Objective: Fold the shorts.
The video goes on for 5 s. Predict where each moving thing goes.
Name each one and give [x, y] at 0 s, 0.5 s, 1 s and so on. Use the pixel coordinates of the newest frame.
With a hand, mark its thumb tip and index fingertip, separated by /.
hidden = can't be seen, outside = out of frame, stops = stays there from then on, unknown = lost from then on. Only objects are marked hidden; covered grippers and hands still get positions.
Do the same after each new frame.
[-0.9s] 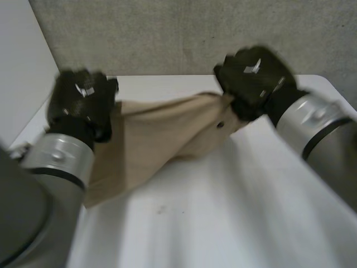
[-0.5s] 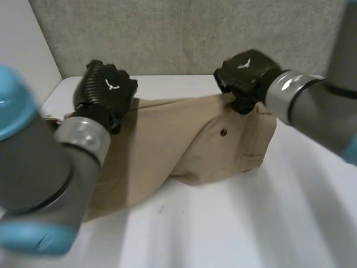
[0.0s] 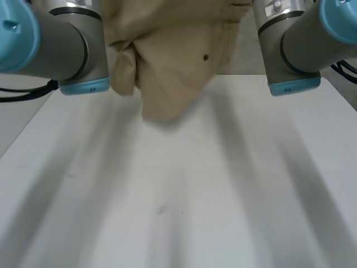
tan shorts: [170, 42] [170, 74] [170, 105] [170, 137] [184, 169] [204, 166] [204, 22] [209, 101] [215, 180] [215, 168] [215, 157]
left robot hand: outside outside outside [134, 118]/[139, 102] [118, 191]/[126, 178] [138, 142]/[143, 130] outside outside [144, 204]/[152, 193] [146, 176]/[153, 144] [147, 148]/[155, 95]
right robot hand: outside outside outside [208, 178]/[210, 157] [268, 167]/[255, 155] [257, 158]/[247, 145] outside outside [266, 221]/[254, 209] [278, 199]/[264, 172] [290, 178]/[275, 135]

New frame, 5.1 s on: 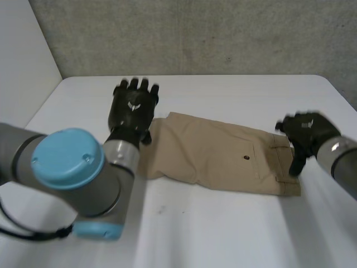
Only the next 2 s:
tan shorts: [215, 155] [221, 159] [228, 162] [231, 166] [231, 169]
left robot hand: [148, 142]/[156, 85] [145, 154]/[151, 98] [142, 166]/[146, 111] [161, 167]/[167, 113] [212, 155]/[228, 101]
right robot hand: [292, 174]/[277, 127] [252, 172]/[241, 138] [211, 169]/[205, 150] [210, 162]/[205, 141] [268, 148]/[258, 104]

